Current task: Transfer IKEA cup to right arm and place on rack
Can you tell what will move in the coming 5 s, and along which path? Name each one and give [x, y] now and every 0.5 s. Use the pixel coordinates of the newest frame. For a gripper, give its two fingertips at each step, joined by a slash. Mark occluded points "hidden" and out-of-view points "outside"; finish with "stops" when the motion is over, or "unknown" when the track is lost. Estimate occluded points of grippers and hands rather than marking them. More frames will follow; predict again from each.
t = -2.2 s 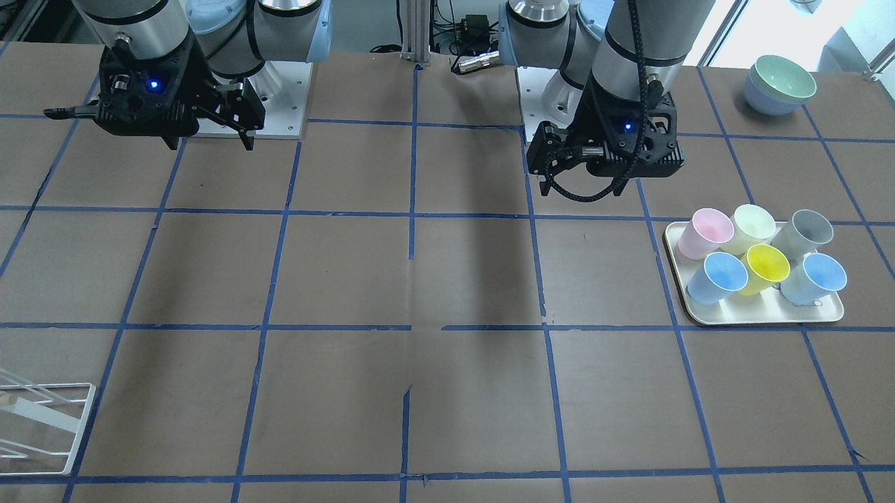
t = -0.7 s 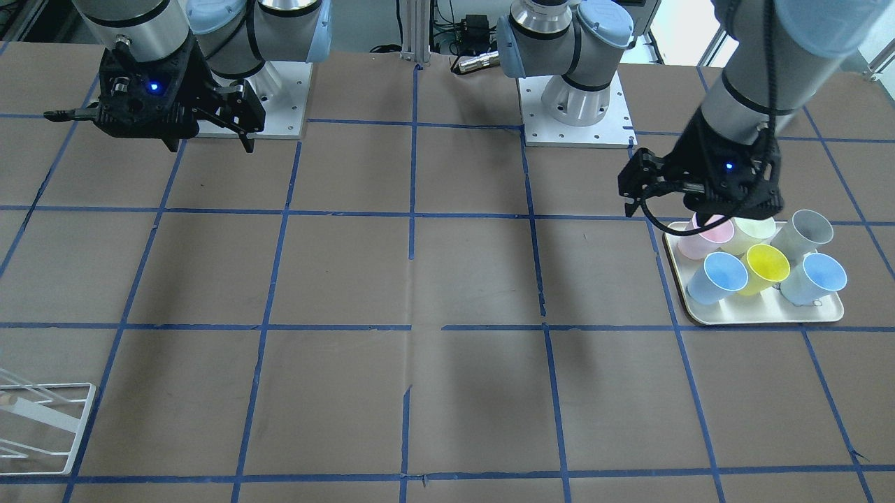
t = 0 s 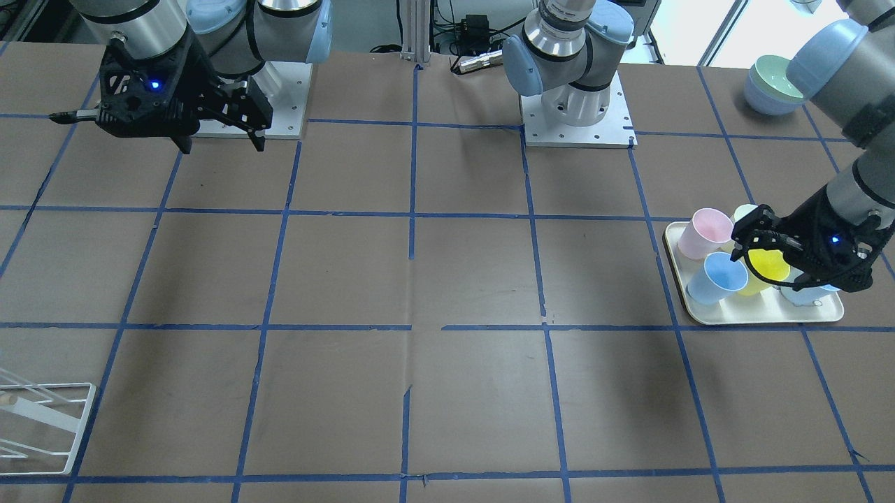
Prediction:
light blue cup: [717, 278] [717, 278] [715, 278] [713, 279] [711, 279] [706, 273] [635, 253] [543, 229] [447, 152] [414, 113] [405, 93]
robot's left gripper: [790, 284]/[732, 258] [776, 292]/[728, 263] [764, 299]/[719, 270] [753, 302]/[715, 277] [732, 293]/[727, 290] [731, 288]/[729, 287] [673, 269]/[671, 268] [558, 247]/[557, 245] [449, 171]/[448, 170] [423, 130]/[423, 128] [416, 116]/[415, 114]
robot's right gripper: [257, 148]/[190, 150] [325, 133]/[268, 151] [358, 109]/[311, 136] [346, 103]/[318, 138] [356, 82]/[346, 126] [368, 63]/[364, 121] [368, 58]/[368, 118] [363, 56]/[368, 116] [357, 77]/[364, 131] [331, 92]/[342, 144] [337, 89]/[349, 136]

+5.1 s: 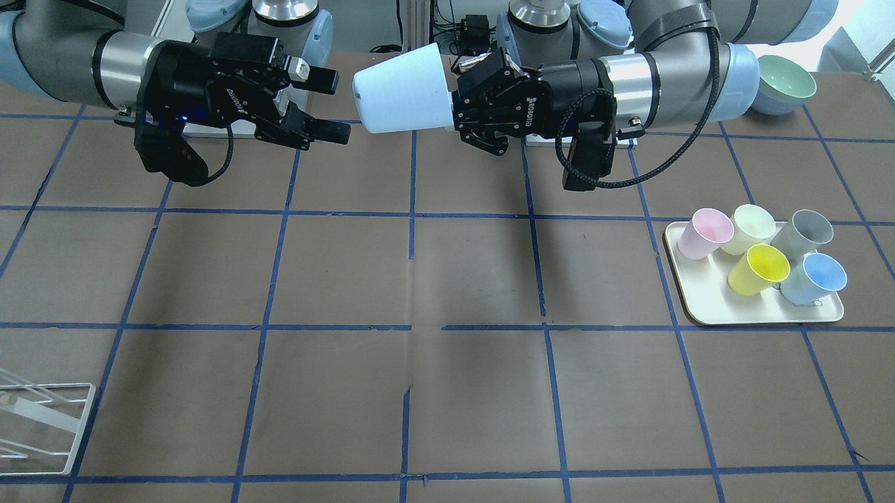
light blue cup: [403, 89] [391, 86] [380, 82] [381, 80] [382, 78] [333, 95] [249, 126] [165, 157] [102, 199] [56, 251] [10, 302]
robot's left gripper: [412, 115]/[412, 113] [392, 106]/[391, 104] [391, 107]/[390, 105] [391, 105]/[390, 103] [391, 106]/[390, 103] [406, 126]/[396, 76] [429, 147]/[406, 93] [511, 193]/[460, 163] [598, 207]/[535, 201] [627, 210]/[561, 209] [628, 200]/[560, 198]
robot's right gripper: [340, 87]/[351, 133] [351, 71]/[365, 117] [355, 64]/[368, 111] [361, 70]/[371, 109] [363, 71]/[372, 104] [327, 85]/[340, 116] [224, 123]/[245, 150] [160, 155]/[148, 168] [72, 183]/[31, 189] outside outside

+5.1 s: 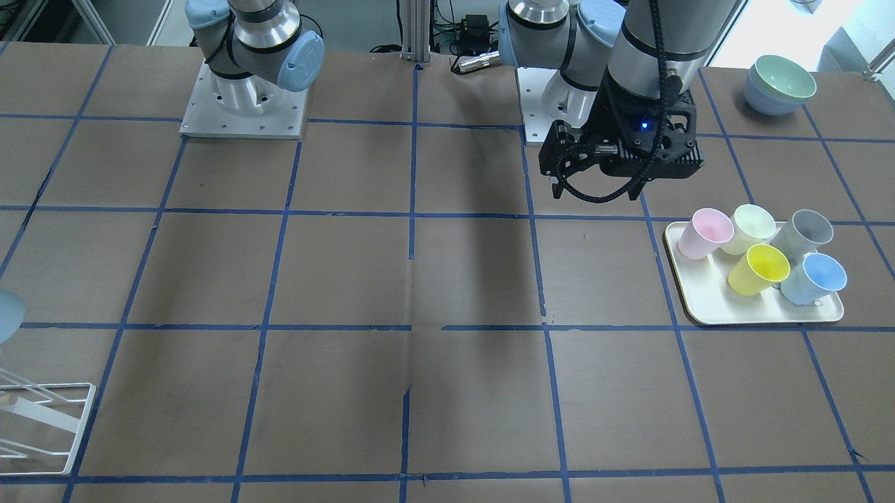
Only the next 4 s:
light blue cup: [0, 313] [0, 341] [4, 350] [9, 357] [13, 361] [18, 361] stops
robot's right gripper: outside outside outside [4, 353]/outside [16, 357]/outside [24, 349]/outside [44, 284]/outside [127, 204]/[59, 202] [213, 162]/[146, 157]

